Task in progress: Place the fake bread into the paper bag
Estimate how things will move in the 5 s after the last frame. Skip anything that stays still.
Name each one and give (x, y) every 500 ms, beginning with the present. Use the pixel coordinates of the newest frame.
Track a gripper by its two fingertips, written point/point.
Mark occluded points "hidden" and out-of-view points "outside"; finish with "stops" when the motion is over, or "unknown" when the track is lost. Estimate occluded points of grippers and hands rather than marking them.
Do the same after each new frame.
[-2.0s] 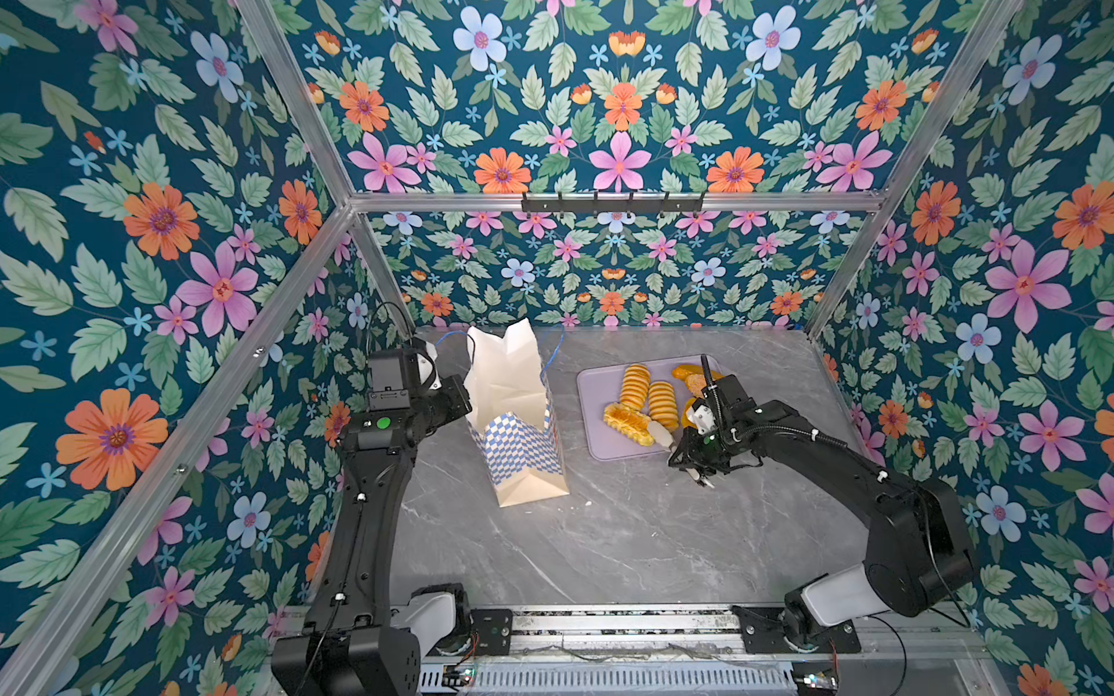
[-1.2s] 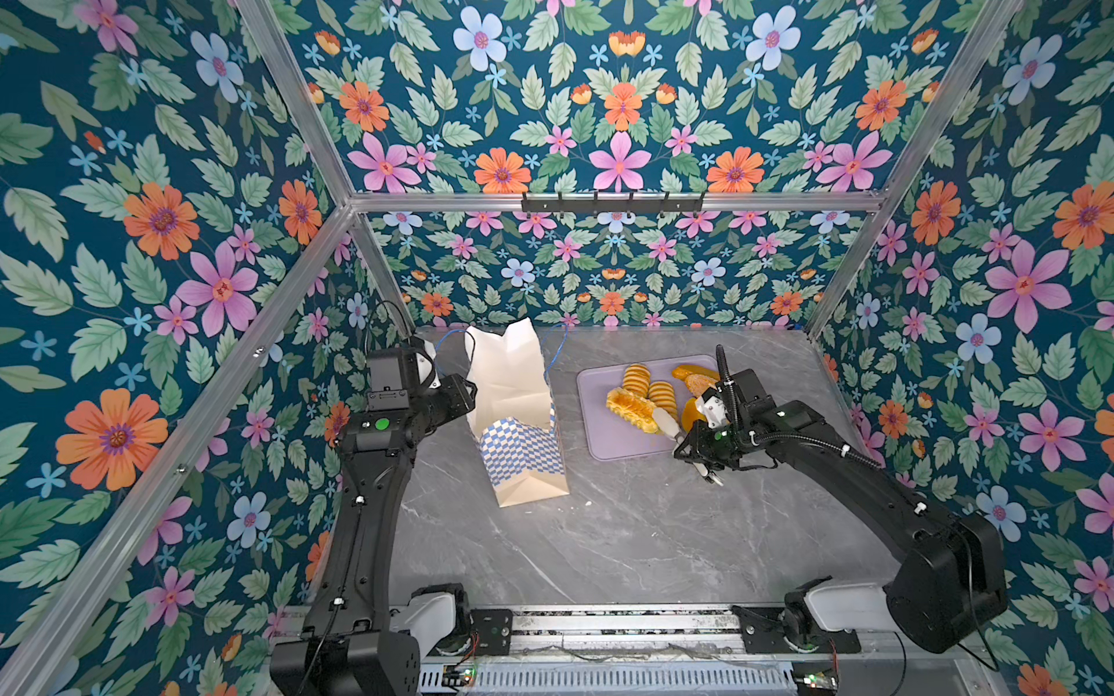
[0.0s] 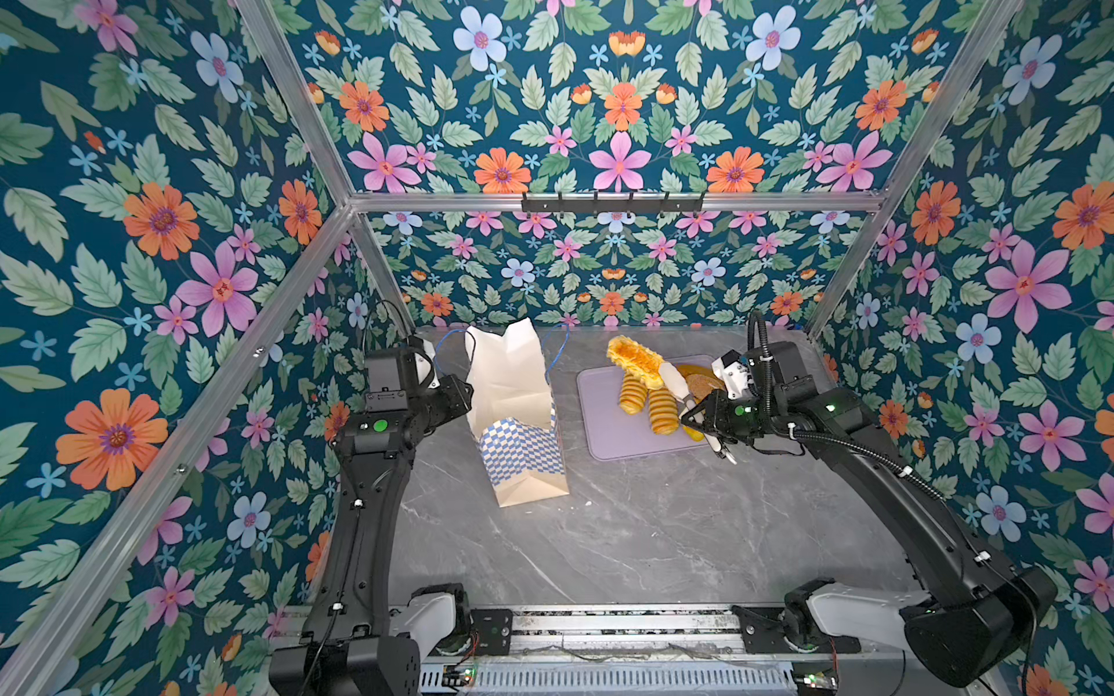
yellow bread with orange topping: (639, 364) (641, 317) (599, 303) (542, 301) (520, 317) (510, 331) (512, 343) (522, 365) (531, 404) (541, 421) (541, 421)
right gripper: (661, 364)/(667, 365) (665, 320)/(672, 322) (627, 304)/(634, 306) (573, 300)/(580, 302) (547, 312)/(555, 311) (535, 324)/(543, 322) (535, 337)/(543, 332) (541, 343)/(550, 336) (544, 343)/(557, 337) (547, 345)/(564, 338) (543, 332)/(565, 326)

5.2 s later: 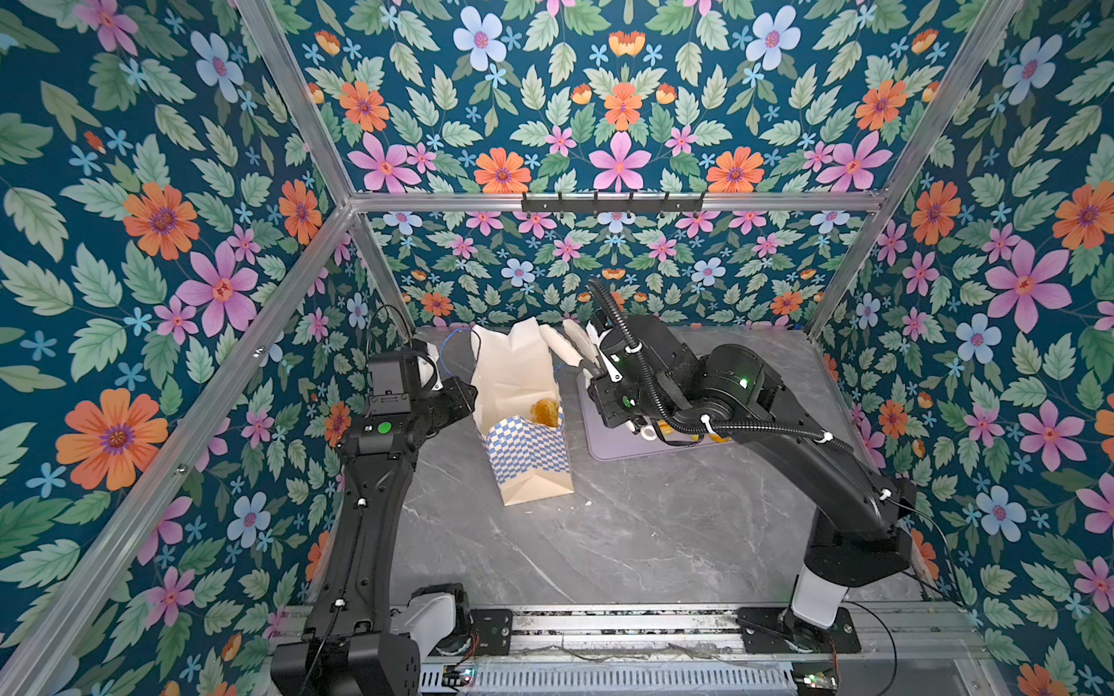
right gripper: (541, 327)/(566, 322) (615, 320)/(638, 321) (671, 337)/(693, 342) (682, 372)/(703, 377) (686, 387)/(707, 391) (689, 398)/(710, 401) (688, 408)/(710, 408) (668, 393)/(691, 396) (653, 393)/(679, 389) stops

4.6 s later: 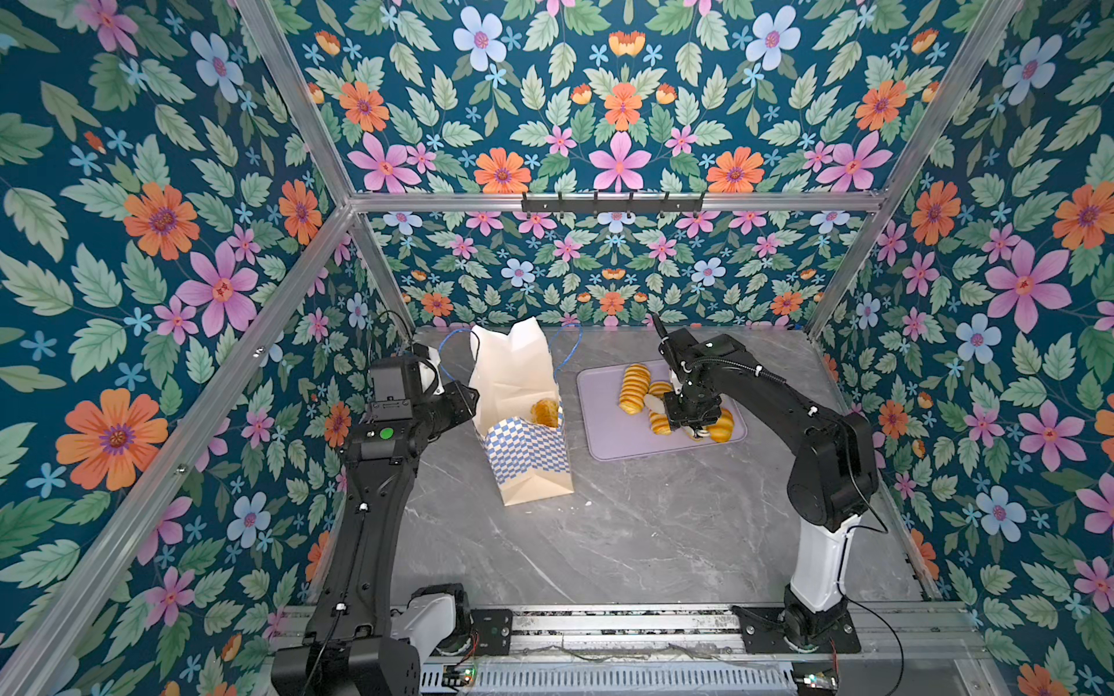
long striped bread roll: (661, 407) (661, 407) (664, 405) (666, 393) (661, 378) (663, 351) (665, 315) (636, 304) (598, 301) (540, 323) (535, 339)
right gripper: (646, 397)/(674, 390) (647, 399)/(674, 393) (652, 398)/(675, 393) (654, 384)/(676, 381) (651, 367)/(674, 365) (654, 339)/(675, 341) (656, 299)/(677, 304) (628, 289)/(649, 295) (591, 285)/(612, 291) (530, 310)/(551, 311) (524, 326)/(544, 328)

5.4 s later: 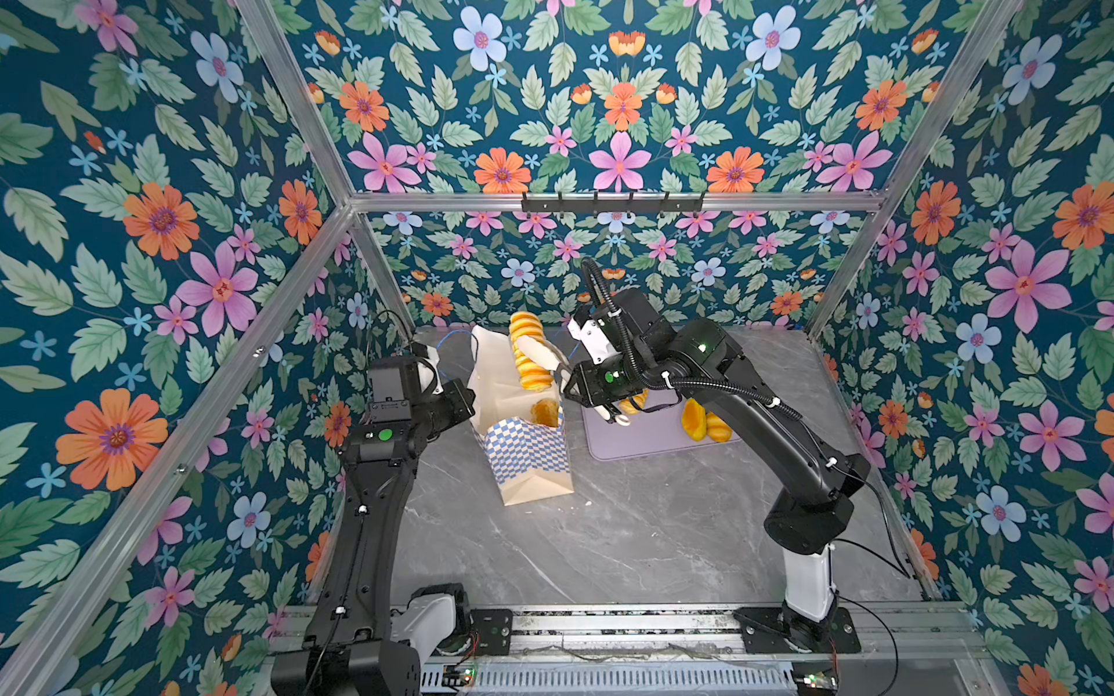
right gripper: (519, 339)/(540, 341) (507, 356)/(530, 354) (507, 360)/(533, 355) (505, 357)/(538, 354) (511, 345)/(542, 342) (536, 327)/(565, 324) (592, 316)/(619, 316) (638, 328)/(664, 330) (650, 360)/(675, 363) (640, 380)/(664, 383) (633, 385)/(657, 386)

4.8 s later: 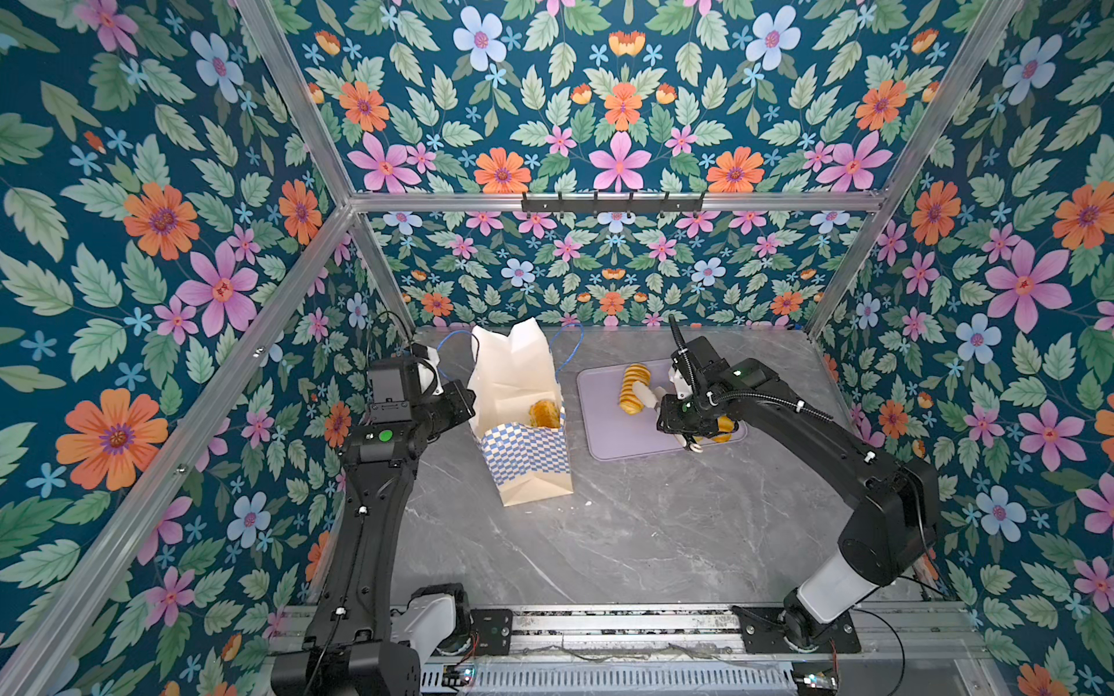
tapered striped bread roll: (634, 388) (634, 388) (634, 388) (634, 388) (634, 388) (635, 388) (641, 388) (644, 385) (646, 377) (648, 364) (645, 349)
right gripper: (635, 385)/(660, 386) (628, 385)/(653, 386) (623, 385)/(650, 386) (618, 386)/(646, 386) (614, 386)/(644, 386) (621, 390)/(644, 390) (631, 393)/(652, 391) (634, 388)/(655, 387) (638, 380)/(657, 379) (641, 368)/(660, 368) (638, 353)/(657, 353)

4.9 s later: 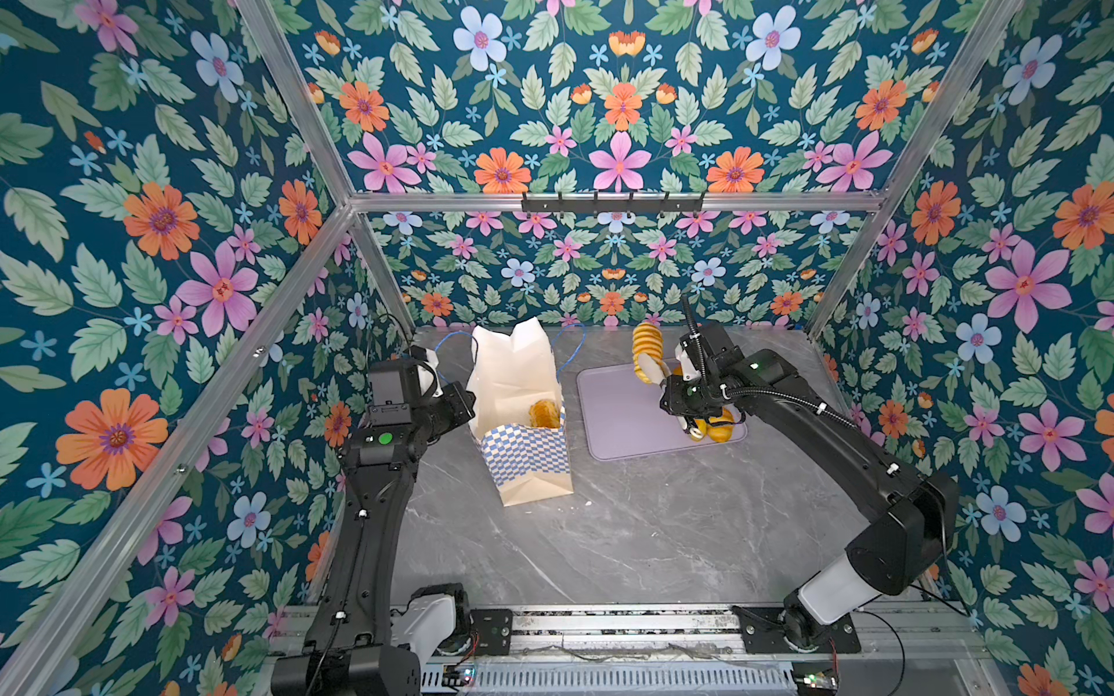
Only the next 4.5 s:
tapered striped bread roll: (648, 353) (635, 334) (627, 319) (603, 308) (561, 311) (530, 345) (519, 373) (529, 393) (531, 402) (531, 404)
right gripper: (641, 357)/(660, 357) (627, 338)/(648, 339) (618, 323)/(639, 326) (595, 314)/(617, 317) (554, 319)/(577, 319) (523, 354)/(547, 351) (507, 380)/(535, 374) (504, 382)/(540, 371) (506, 366)/(540, 357) (525, 340)/(558, 332)

